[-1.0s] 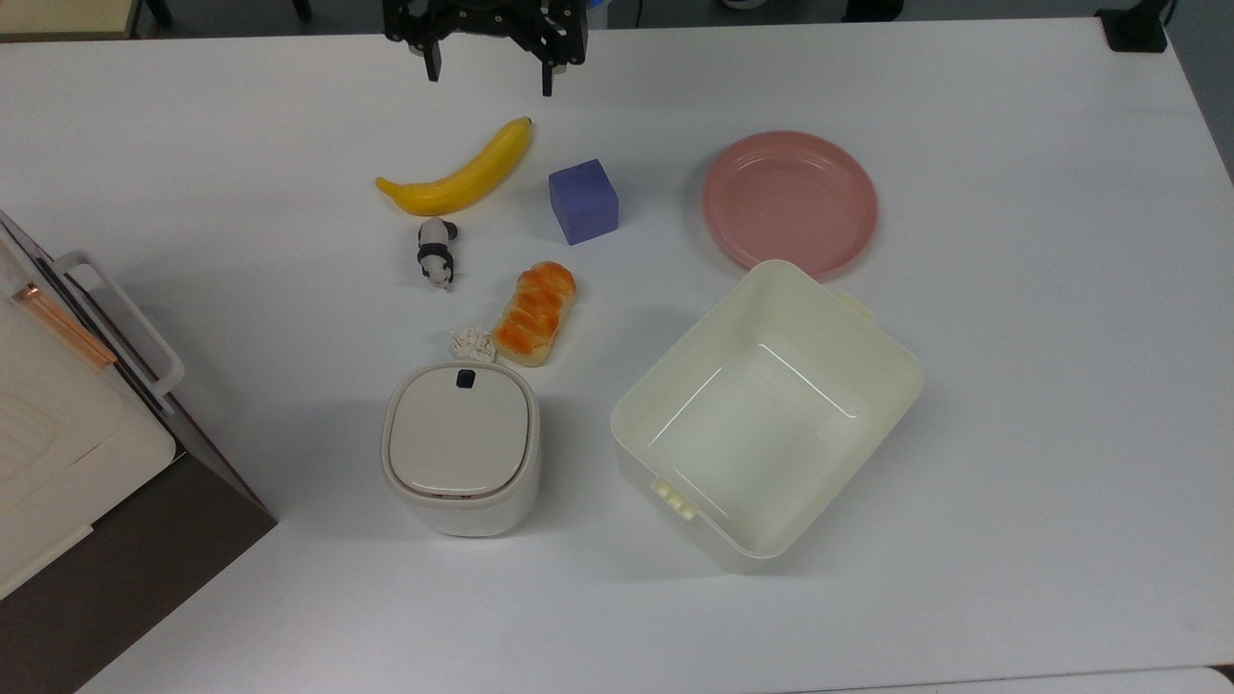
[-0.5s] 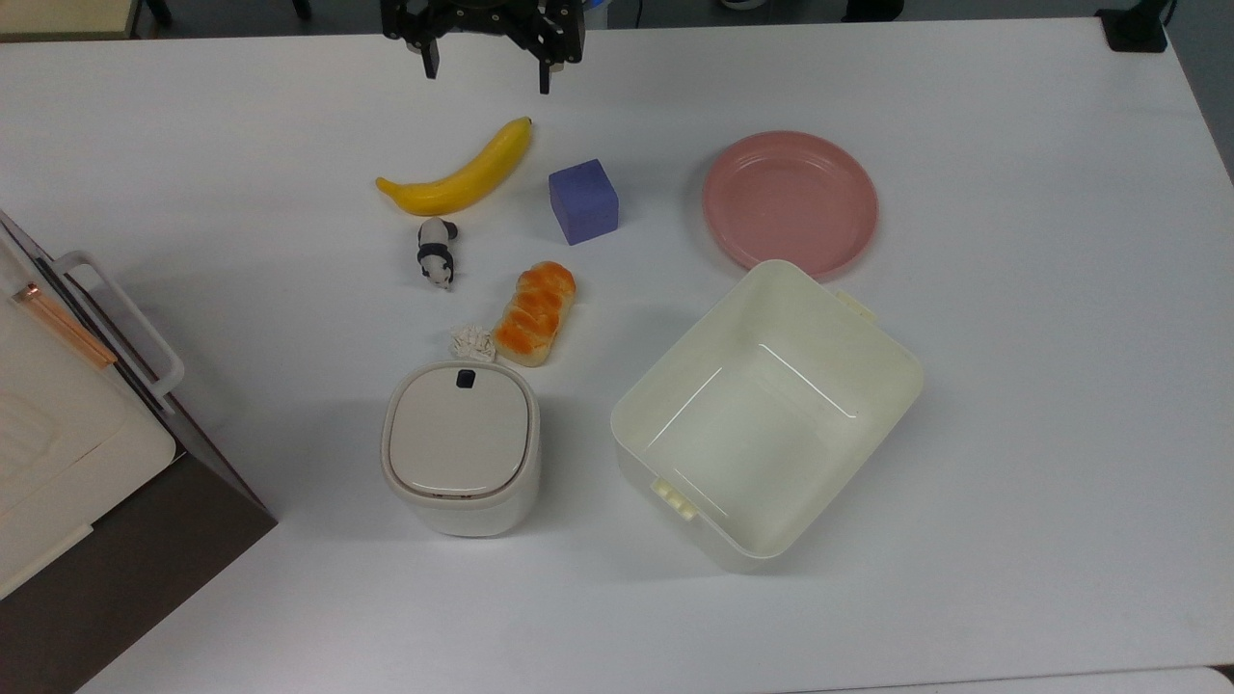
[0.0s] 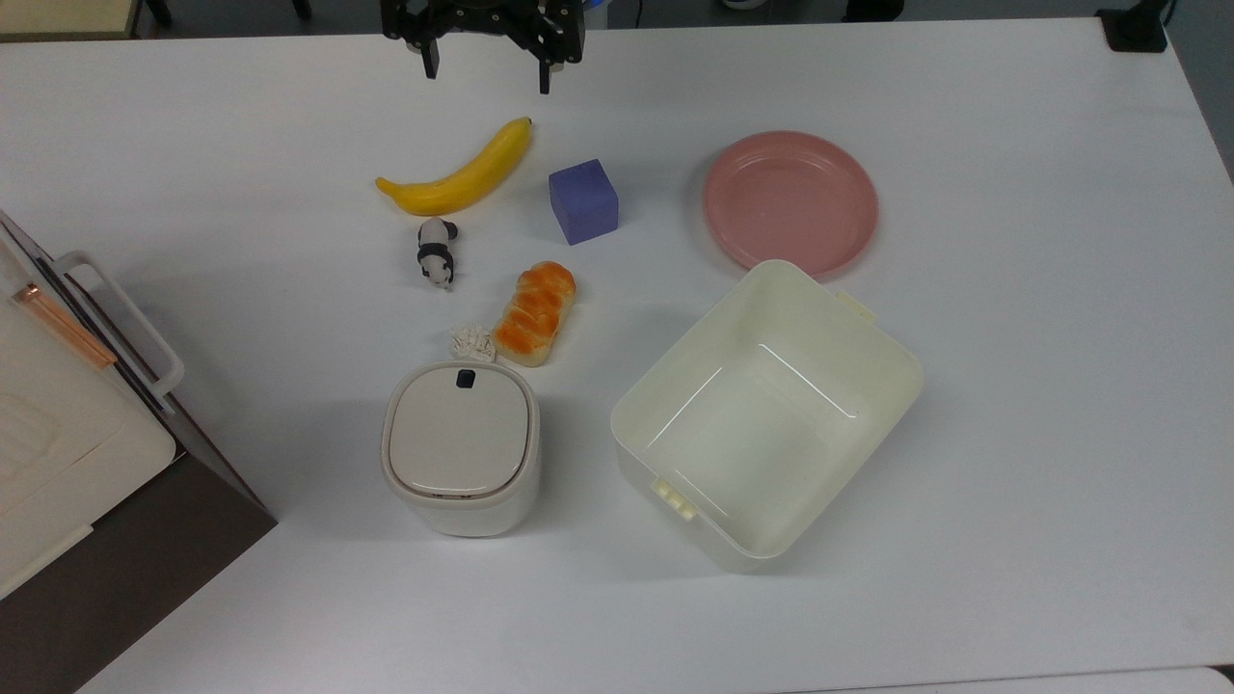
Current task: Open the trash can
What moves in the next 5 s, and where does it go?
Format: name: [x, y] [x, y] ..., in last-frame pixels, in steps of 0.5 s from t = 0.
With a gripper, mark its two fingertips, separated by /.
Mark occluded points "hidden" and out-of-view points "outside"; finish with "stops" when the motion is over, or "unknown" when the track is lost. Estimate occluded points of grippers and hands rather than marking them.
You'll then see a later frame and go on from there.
gripper: [440, 75]/[542, 89] [439, 79]/[543, 84] [447, 84]/[536, 86] [492, 92]/[493, 92] [490, 106]/[491, 106] [487, 192]/[488, 193] [494, 307]/[494, 307] [498, 380]/[499, 380] [494, 410]/[495, 410] [486, 411]/[487, 411] [484, 411]/[485, 411]

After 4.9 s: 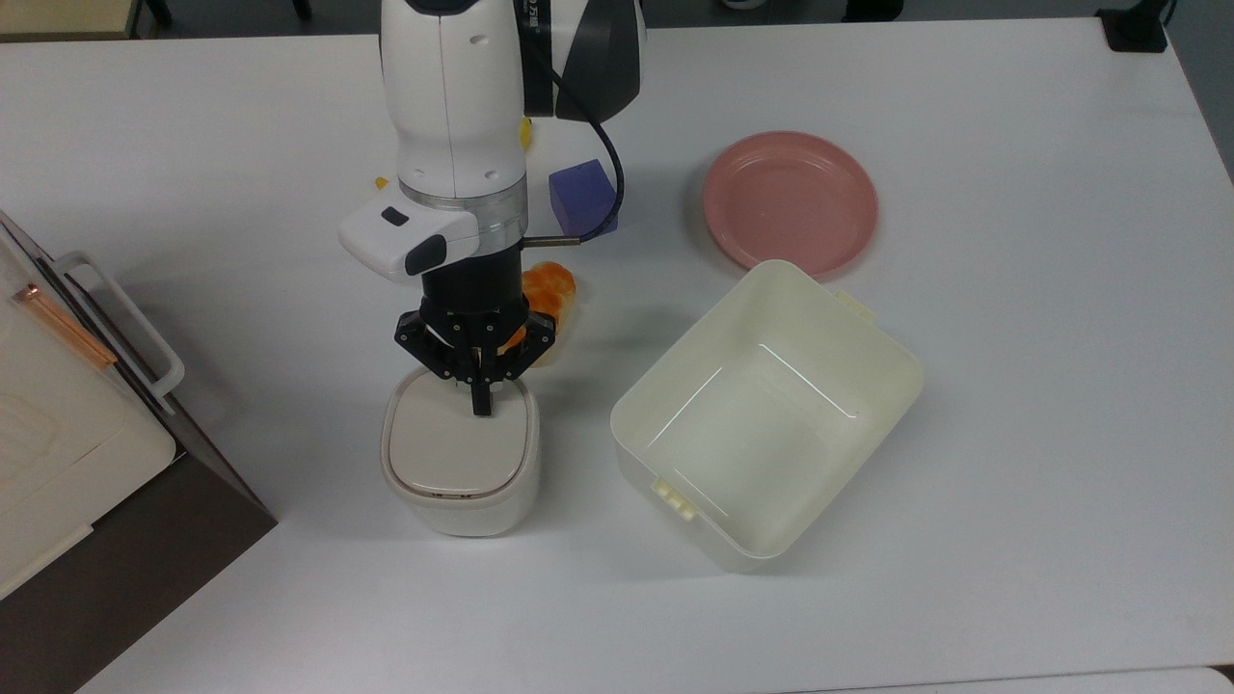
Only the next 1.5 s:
gripper: [484, 411]/[485, 411] [476, 380]/[477, 380] [476, 242]/[477, 242] [485, 125]/[487, 126]

